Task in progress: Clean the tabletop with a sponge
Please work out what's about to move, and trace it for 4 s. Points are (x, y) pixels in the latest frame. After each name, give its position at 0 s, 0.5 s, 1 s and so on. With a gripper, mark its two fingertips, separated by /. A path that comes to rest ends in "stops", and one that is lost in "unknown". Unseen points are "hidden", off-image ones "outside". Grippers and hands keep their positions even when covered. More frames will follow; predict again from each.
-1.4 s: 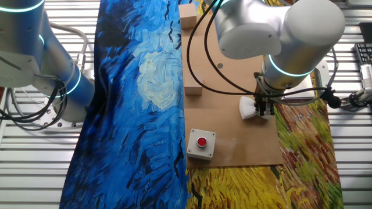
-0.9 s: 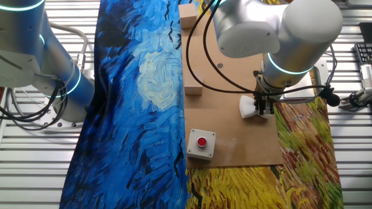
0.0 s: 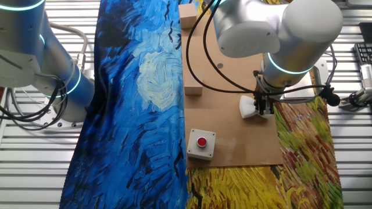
gripper: (257, 105)/(258, 110) (257, 105)/(258, 110) (257, 103)/(258, 112) (256, 98)/(259, 116) (256, 96)/(260, 118) (259, 90)/(263, 113) (260, 88)/(263, 111) (260, 88)/(264, 111) (260, 91)/(263, 109)

